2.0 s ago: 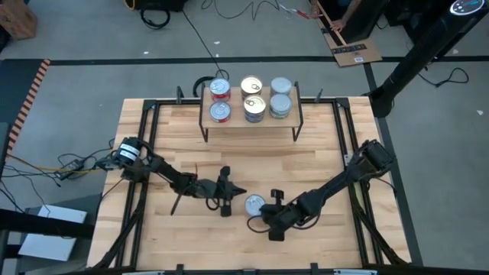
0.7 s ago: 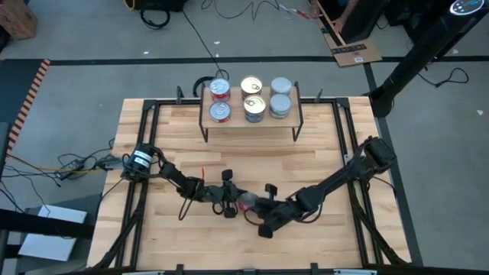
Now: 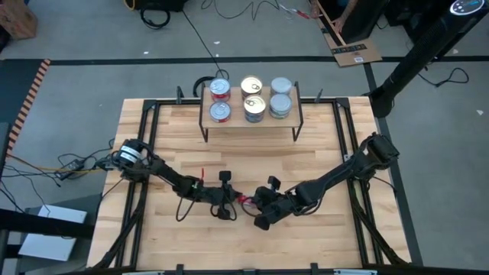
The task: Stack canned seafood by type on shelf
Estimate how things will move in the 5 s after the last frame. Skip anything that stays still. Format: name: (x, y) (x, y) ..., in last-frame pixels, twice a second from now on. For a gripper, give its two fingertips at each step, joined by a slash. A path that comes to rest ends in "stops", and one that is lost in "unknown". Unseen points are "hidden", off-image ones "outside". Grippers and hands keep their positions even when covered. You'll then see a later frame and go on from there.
red-labeled seafood can: (248, 200) (261, 202) (262, 206) (263, 209) (262, 209) (261, 209) (261, 209) (261, 209) (261, 208) (254, 195) (226, 148)
robot's left gripper: (242, 194)/(242, 194) (235, 192)/(235, 194) (240, 192)/(239, 201) (242, 193)/(241, 204) (253, 198)/(253, 212) (258, 200)/(257, 218) (258, 199)/(257, 214) (259, 200)/(258, 215) (259, 203)/(258, 214) (256, 196)/(256, 204) (223, 146)/(226, 153)
robot's right gripper: (251, 202)/(252, 200) (256, 210)/(259, 198) (264, 210)/(268, 196) (261, 217)/(264, 203) (266, 222)/(269, 207) stops

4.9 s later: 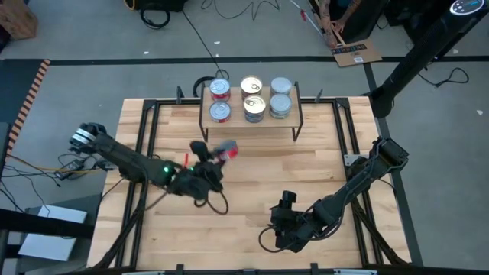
red-labeled seafood can: (227, 151) (222, 124) (220, 108) stops
robot's left gripper: (225, 151)/(227, 158) (219, 118)/(221, 125) (218, 105)/(220, 112) (219, 104)/(222, 115) (219, 102)/(223, 114) (216, 104)/(219, 116) (223, 112)/(225, 119) (242, 127)/(242, 128) (229, 143)/(229, 143) (211, 152)/(211, 152) (201, 155)/(201, 155)
robot's right gripper: (268, 225)/(271, 210) (267, 223)/(269, 209) (266, 223)/(268, 209) (266, 223)/(267, 209) (265, 223)/(267, 209) (266, 223)/(267, 209) (262, 212)/(263, 201) (251, 191)/(251, 190) (248, 183)/(248, 183) (270, 172)/(270, 172) (284, 167)/(284, 167)

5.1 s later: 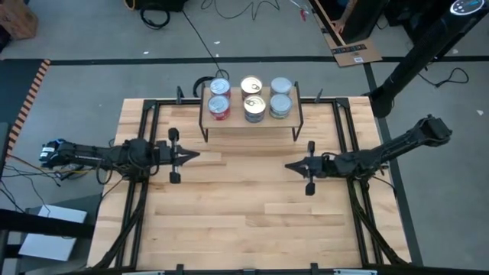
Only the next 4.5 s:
robot's left gripper: (200, 154)/(200, 154) (200, 155)/(200, 155) (193, 153)/(193, 153) (183, 153)/(183, 153) (187, 155)/(187, 155) (189, 163)/(189, 163) (191, 149)/(191, 149) stops
robot's right gripper: (285, 166)/(285, 166) (286, 165)/(286, 164) (293, 161)/(293, 161) (304, 159)/(304, 159) (306, 154)/(306, 154) (307, 149)/(307, 149) (307, 144)/(307, 143) stops

